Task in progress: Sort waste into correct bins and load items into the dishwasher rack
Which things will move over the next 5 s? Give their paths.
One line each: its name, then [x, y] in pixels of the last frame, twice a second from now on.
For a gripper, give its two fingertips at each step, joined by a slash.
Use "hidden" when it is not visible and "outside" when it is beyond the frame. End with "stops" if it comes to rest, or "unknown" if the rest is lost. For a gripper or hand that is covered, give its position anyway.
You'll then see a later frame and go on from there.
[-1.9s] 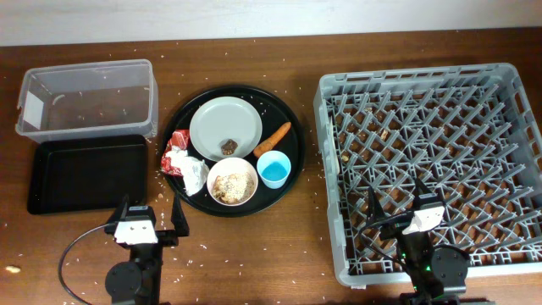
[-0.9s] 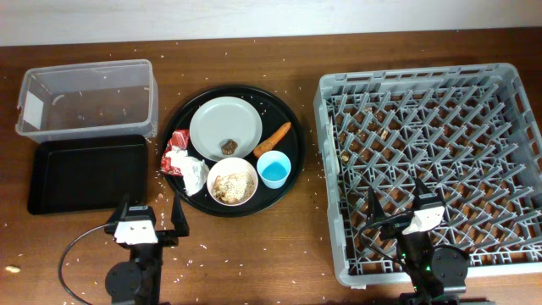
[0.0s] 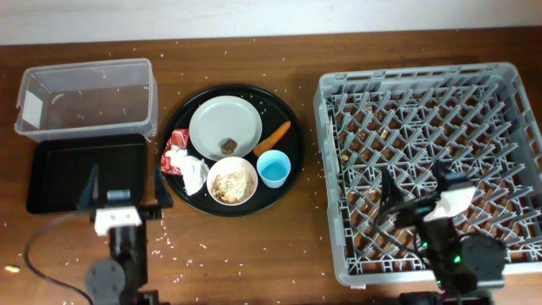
light blue cup: [274, 169] [274, 169] [274, 169] [275, 152] [278, 111] [288, 75] [328, 70] [371, 97] [373, 141] stops
robot's left gripper: [99, 166]/[155, 162] [195, 89]/[233, 98] [243, 147]/[265, 156] [257, 167]/[258, 168] [234, 61]/[234, 61] [270, 76]/[270, 76] [232, 75]/[243, 76] [212, 78]/[228, 81] [209, 79]/[226, 82] [207, 91]/[228, 98] [269, 122]/[283, 138]
robot's right gripper: [386, 169]/[434, 161] [359, 105]/[399, 99] [333, 116]/[364, 107] [333, 119]/[364, 112] [301, 74]/[332, 54] [272, 86]/[277, 68] [332, 65]/[340, 56] [379, 102]/[404, 103] [370, 149]/[401, 146] [344, 86]/[383, 80] [340, 92]/[378, 87]

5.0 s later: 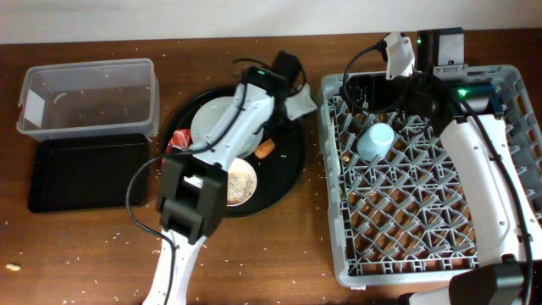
orange carrot: [273, 140] [197, 146] [121, 153] [91, 167] [93, 185] [93, 188] [93, 188] [93, 188] hidden [93, 188] [93, 188]
red wrapper: [174, 152] [174, 152] [174, 152] [174, 153] [174, 154] [159, 135] [139, 110] [119, 86] [97, 109] stops
crumpled white napkin: [190, 170] [190, 170] [190, 170] [190, 170] [190, 170] [175, 145] [156, 114] [137, 82] [128, 112] stops
robot's left gripper: [269, 122]/[283, 138] [278, 142]/[280, 146] [123, 76]/[130, 75] [92, 193]/[104, 181] [151, 117]/[181, 122] [171, 153]/[194, 164] [182, 156]/[182, 156] [130, 70]/[130, 70] [107, 76]/[148, 73] [241, 118]/[270, 132] [247, 119]/[273, 131]
robot's right gripper: [340, 92]/[378, 87] [345, 101]/[383, 97] [345, 100]/[384, 96] [345, 99]/[383, 95] [345, 99]/[383, 95] [345, 101]/[384, 97] stops

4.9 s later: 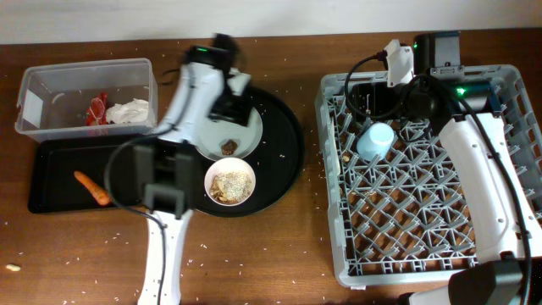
light grey plate: [226, 128] [229, 117] [220, 102] [183, 111] [146, 120] [131, 127] [203, 125] [236, 121] [238, 118] stops
brown food lump: [229, 147] hidden hidden hidden hidden [117, 179] stops
pale pink bowl: [230, 181] [230, 181] [230, 181] [230, 181] [230, 181] [230, 181] [230, 181] [232, 181] [223, 165] [146, 149] [102, 142]
rice and food scraps: [231, 186] [231, 186] [231, 186] [231, 186] [231, 186] [231, 186] [231, 186] [232, 186] [222, 169] [138, 158] [110, 168]
robot's left gripper: [218, 118]/[246, 124] [258, 132]/[263, 134] [253, 115]/[253, 115] [174, 79]/[174, 79] [138, 131]/[138, 131] [151, 112]/[151, 112] [254, 135]/[260, 140] [247, 171]/[273, 180] [248, 180]/[248, 180] [157, 144]/[157, 144] [104, 148]/[104, 148]

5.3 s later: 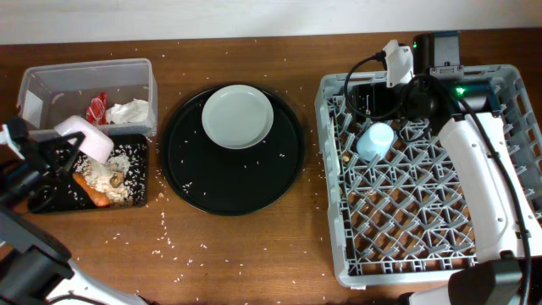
pale pink bowl: [85, 139] [131, 142] [232, 145] [246, 159] [246, 154] hidden [442, 88] [435, 96] [423, 110] [414, 119] [411, 121]
robot's left gripper: [86, 135]/[86, 135] [82, 130]/[82, 130] [263, 143]/[263, 143] [236, 101]/[273, 114] [166, 66]/[207, 64] [167, 66]/[208, 64] [166, 59]/[207, 57] [166, 57]/[207, 55] [166, 57]/[207, 55] [162, 57]/[204, 55] [150, 57]/[193, 49]
robot's right gripper: [347, 103]/[386, 98] [347, 104]/[386, 99] [347, 104]/[386, 100] [337, 95]/[375, 91] [257, 151]/[276, 148] [290, 127]/[290, 127] [470, 85]/[470, 85] [456, 87]/[457, 87] [445, 101]/[450, 100] [341, 83]/[372, 76] [267, 122]/[279, 123]

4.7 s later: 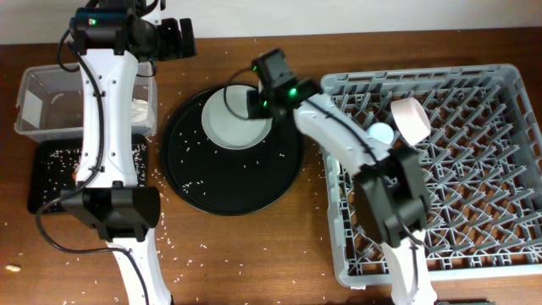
light grey plate: [238, 117] [234, 125] [398, 129] [388, 175] [399, 192] [413, 193] [401, 189] hidden hidden [468, 125] hidden
robot's right gripper: [251, 101]/[266, 100] [268, 125]/[268, 125] [451, 109]/[451, 109] [432, 168]/[432, 167] [446, 167]/[447, 167] [440, 194]/[464, 210] [414, 228]/[421, 235] [493, 147]/[493, 147] [523, 82]/[523, 82] [456, 43]/[515, 39] [423, 117]/[488, 120]

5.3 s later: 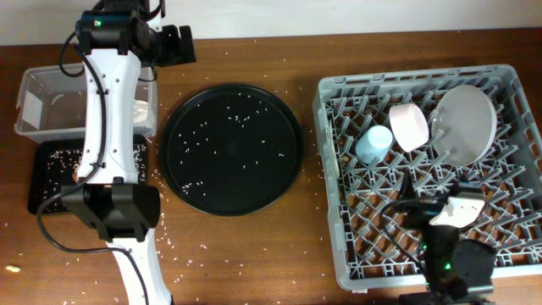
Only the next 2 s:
robot's left gripper: [149, 59]/[192, 51] [149, 59]/[192, 51] [124, 138]/[170, 137] [119, 198]/[167, 192] [119, 198]/[167, 192]
robot's right gripper: [408, 171]/[459, 176] [392, 182]/[438, 185] stops

